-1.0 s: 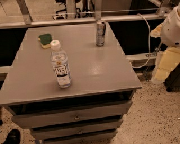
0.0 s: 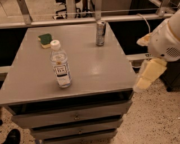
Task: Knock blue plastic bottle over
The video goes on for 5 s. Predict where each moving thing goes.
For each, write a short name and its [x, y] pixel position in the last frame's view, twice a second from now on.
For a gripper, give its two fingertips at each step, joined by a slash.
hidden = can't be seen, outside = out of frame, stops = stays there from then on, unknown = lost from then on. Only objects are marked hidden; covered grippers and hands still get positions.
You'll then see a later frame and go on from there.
clear plastic tea bottle with white cap: [60, 66] [60, 66] [60, 66] [60, 66] [60, 66] [60, 66] [60, 66] [59, 64] [65, 57] [81, 44] [83, 46]
robot gripper with yellow fingers: [137, 89]/[138, 42] [109, 93]/[114, 48] [91, 93]/[100, 49] [88, 93]/[98, 49] [80, 93]/[91, 49] [65, 90]/[75, 51] [51, 87]/[58, 53] [51, 75]/[54, 59] [56, 66]/[58, 55] [74, 53]/[75, 43] [78, 56]/[79, 45]

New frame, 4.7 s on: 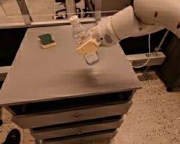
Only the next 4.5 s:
clear plastic tea bottle with white cap: [85, 42] [83, 48] [81, 53] [78, 58] [76, 61] [73, 69] [71, 71] [70, 70] stops
robot gripper with yellow fingers: [78, 51]/[79, 42] [78, 58]/[79, 47] [79, 63]/[79, 52] [78, 67]/[79, 55] [75, 71]/[76, 58] [73, 79]/[75, 52] [73, 81]/[76, 50] [74, 81]/[78, 49] [79, 81]/[83, 47] [87, 80]/[91, 45]

